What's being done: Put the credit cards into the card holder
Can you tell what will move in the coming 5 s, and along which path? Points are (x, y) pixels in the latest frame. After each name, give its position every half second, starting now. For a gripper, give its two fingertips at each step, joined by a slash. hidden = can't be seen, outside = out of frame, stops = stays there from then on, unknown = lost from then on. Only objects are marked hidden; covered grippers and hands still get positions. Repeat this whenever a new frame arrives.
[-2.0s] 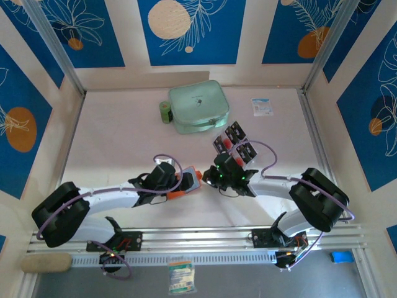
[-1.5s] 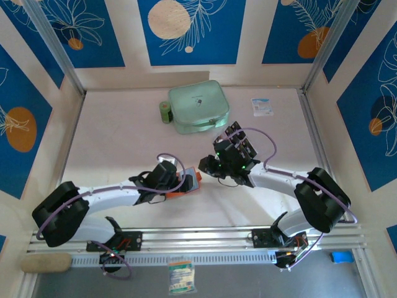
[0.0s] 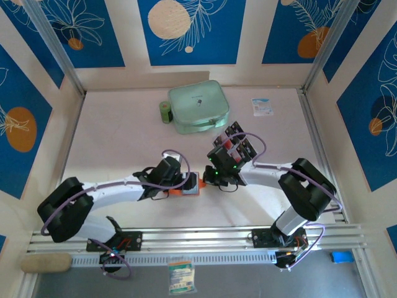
yellow credit card: hidden hidden (208, 174) (205, 178) (202, 180) (201, 179) (199, 180) stops
robot's left gripper: (172, 177)/(192, 178) (172, 181)/(192, 181) (171, 181)/(190, 181) (171, 181)/(190, 181) (171, 180)/(189, 181) (170, 183)/(187, 183) (169, 183)/(187, 184) (169, 183)/(186, 184) (170, 183)/(182, 184) stops
robot's right gripper: (206, 179)/(206, 179) (208, 184)/(209, 184) (205, 170)/(205, 171) (198, 173)/(198, 174) (196, 177)/(197, 177) (196, 177)/(196, 177) (196, 178)/(196, 178) (192, 179)/(192, 179) stops

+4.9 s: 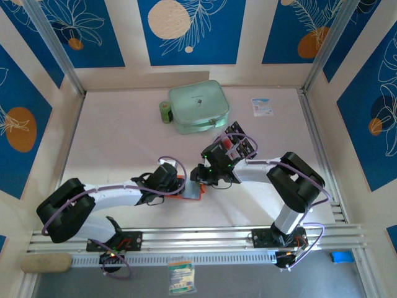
yellow credit card: (198, 181) (196, 181) (194, 179) (184, 177) (180, 178) (186, 174) (202, 156) hidden hidden hidden hidden
robot's left gripper: (171, 183)/(182, 184) (170, 183)/(182, 183) (159, 177)/(179, 177) (150, 176)/(170, 175) (150, 182)/(171, 182) (149, 187)/(170, 187) stops
robot's right gripper: (192, 179)/(196, 180) (189, 177)/(192, 178) (181, 173)/(190, 176) (170, 172)/(180, 177) (170, 173)/(179, 178) (170, 171)/(180, 176) (205, 145)/(215, 147) (226, 158)/(233, 157) (228, 160)/(235, 158) (230, 160)/(236, 157) (230, 161)/(231, 161)

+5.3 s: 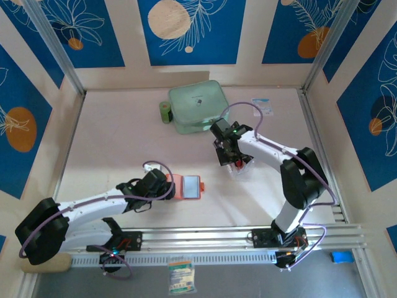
red and white credit card: (229, 162) (206, 159) (193, 171) (187, 180) (185, 180) (184, 182) (184, 183) stops
robot's right gripper: (230, 159)/(230, 159) (206, 157)/(206, 157) (184, 175)/(185, 175) (190, 179)/(190, 179) (187, 177)/(187, 177) (187, 180)/(188, 180) stops

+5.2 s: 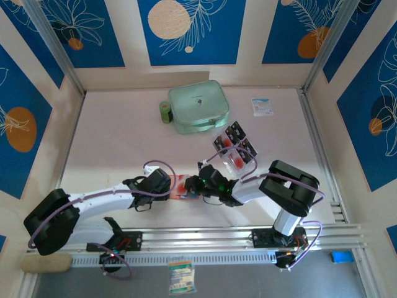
red and white credit card: (182, 185) (182, 187) (183, 187) (183, 187) (182, 187) (182, 188) (181, 188) (180, 188) (181, 188) (180, 188) (175, 190)
robot's right gripper: (186, 183)/(186, 183) (187, 184)/(189, 185) (188, 184)/(188, 184) (187, 184)/(188, 184) (188, 185)/(188, 185) (188, 186)/(188, 186) (187, 186)/(187, 186) (184, 186)/(185, 186) (191, 181)/(195, 182) (186, 183)/(187, 183) (178, 183)/(178, 183)

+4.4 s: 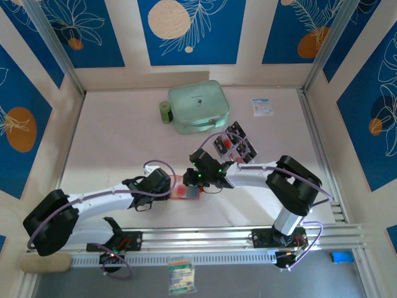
red and white credit card: (181, 188) (176, 190) (175, 190) (175, 191) (172, 191) (172, 191) (173, 190) stops
robot's right gripper: (186, 180)/(186, 180) (178, 183)/(178, 183) (179, 181)/(179, 181) (180, 184)/(180, 184) (175, 188)/(176, 188) (185, 173)/(193, 172) (199, 179)/(201, 179) (205, 181)/(206, 181) (196, 176)/(197, 175) (185, 183)/(185, 183) (183, 186)/(183, 186)

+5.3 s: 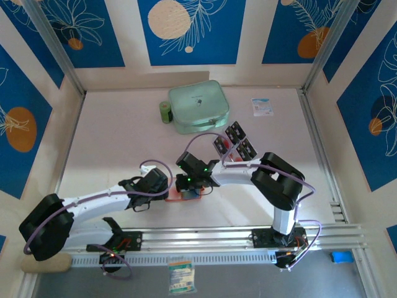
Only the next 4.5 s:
robot's left gripper: (146, 190)/(162, 189) (143, 189)/(160, 188) (144, 189)/(160, 188) (145, 189)/(161, 188) (145, 189)/(161, 188) (145, 189)/(161, 188) (144, 189)/(161, 187) (144, 189)/(161, 188) (144, 189)/(161, 187) (140, 183)/(160, 181)

